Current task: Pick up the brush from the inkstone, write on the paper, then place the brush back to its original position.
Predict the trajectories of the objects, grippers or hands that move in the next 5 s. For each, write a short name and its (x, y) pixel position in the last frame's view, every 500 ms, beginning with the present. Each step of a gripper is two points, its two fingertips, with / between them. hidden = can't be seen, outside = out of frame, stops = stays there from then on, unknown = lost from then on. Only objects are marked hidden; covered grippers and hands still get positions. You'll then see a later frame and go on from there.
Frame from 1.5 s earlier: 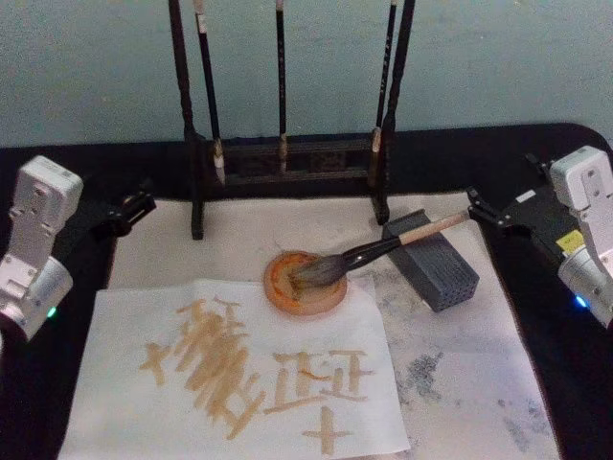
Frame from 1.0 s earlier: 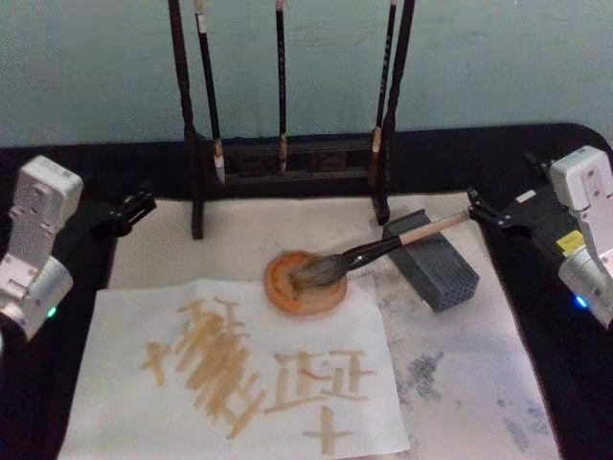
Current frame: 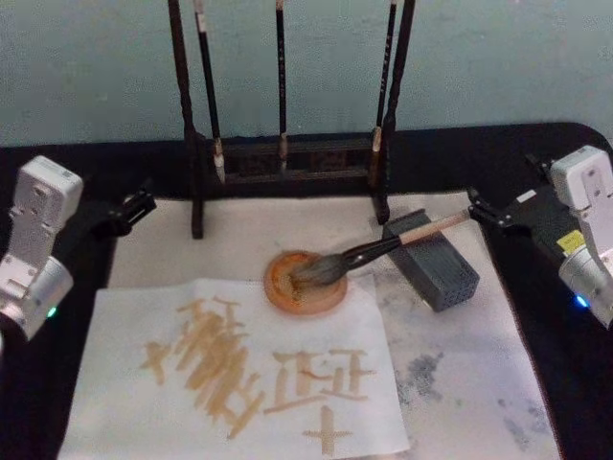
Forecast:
robot's right gripper: (472, 195)/(527, 164) (492, 196)/(549, 173) (500, 210)/(549, 202) (499, 217)/(528, 231) (493, 221)/(510, 249) (476, 203)/(489, 234) (464, 200)/(478, 230) (463, 200)/(477, 231) (463, 201)/(476, 229) (466, 208)/(473, 222) (470, 213)/(473, 219)

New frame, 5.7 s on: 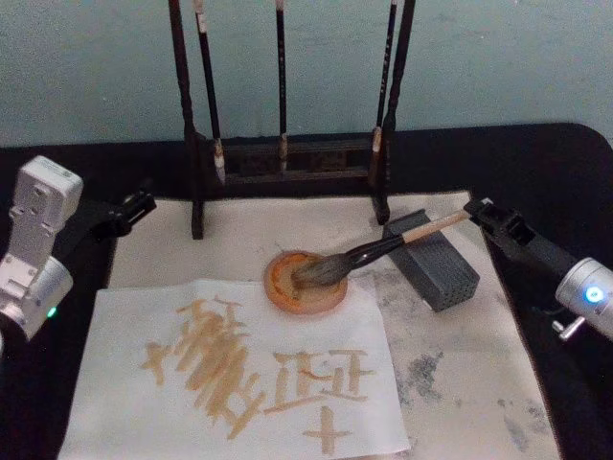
large calligraphy brush with wooden handle: (386, 244) (395, 231) (404, 216) (367, 256) (331, 296) (320, 308) (326, 302) (342, 299) (358, 286) (347, 277) (312, 284)
robot's right gripper: (473, 210)/(476, 217) (489, 189)/(490, 196) (497, 158)/(497, 165) (446, 151)/(449, 153) (373, 200)/(379, 199) (343, 204)/(349, 204) (366, 204)/(372, 204) (387, 207)/(394, 207) (406, 197)/(413, 197) (398, 185)/(405, 185) (355, 181)/(361, 181)

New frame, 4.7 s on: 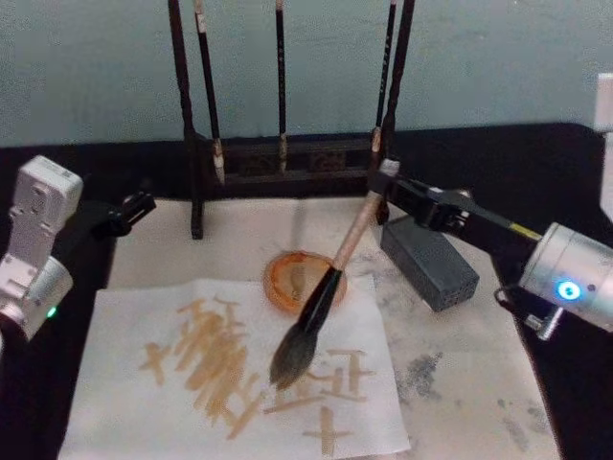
large calligraphy brush with wooden handle: (330, 280) (300, 287) (300, 296) (327, 289) (359, 283) (352, 276) (340, 276) (321, 286) (309, 296) (329, 300) (356, 287)
robot's right gripper: (380, 182)/(386, 182) (343, 189)/(350, 189) (341, 201)/(347, 202) (376, 201)/(382, 202) (417, 199)/(423, 200) (430, 175)/(436, 176) (366, 174)/(372, 174) (340, 185)/(346, 184) (351, 202)/(358, 202) (381, 212)/(387, 213) (421, 209)/(428, 210)

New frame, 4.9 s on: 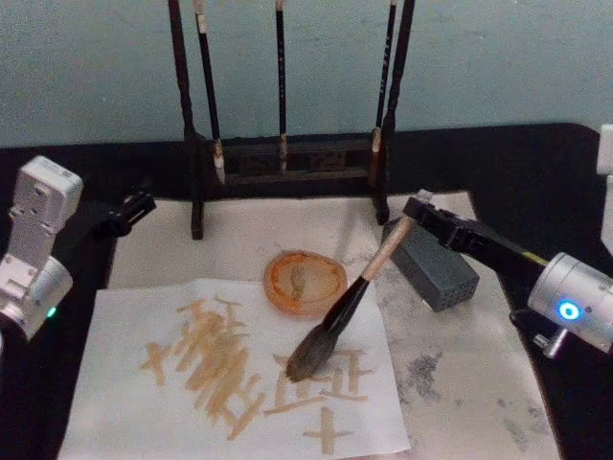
large calligraphy brush with wooden handle: (355, 290) (360, 272) (366, 254) (371, 236) (363, 216) (360, 204) (359, 205) (362, 217) (368, 224) (374, 231) (378, 235)
robot's right gripper: (414, 209)/(421, 210) (446, 200)/(452, 202) (445, 167)/(452, 169) (419, 139)/(425, 142) (411, 121)/(418, 125) (414, 116)/(421, 121) (416, 124)/(423, 129) (421, 146)/(427, 151) (431, 159)/(438, 164) (444, 171)/(451, 176) (453, 189)/(460, 194)

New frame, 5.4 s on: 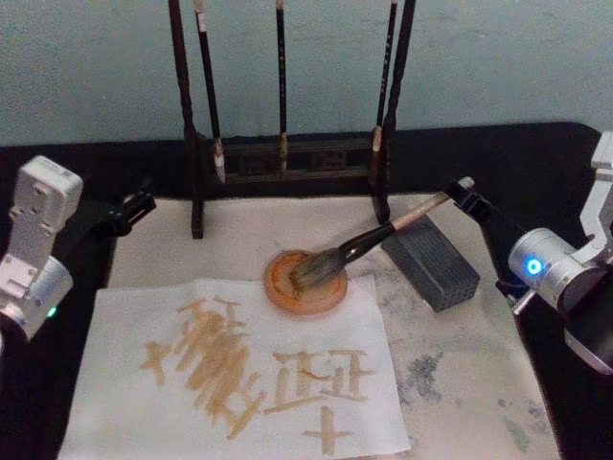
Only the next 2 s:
robot's right gripper: (448, 187)/(462, 197) (446, 189)/(479, 211) (457, 186)/(501, 204) (468, 196)/(519, 206) (435, 199)/(494, 181)

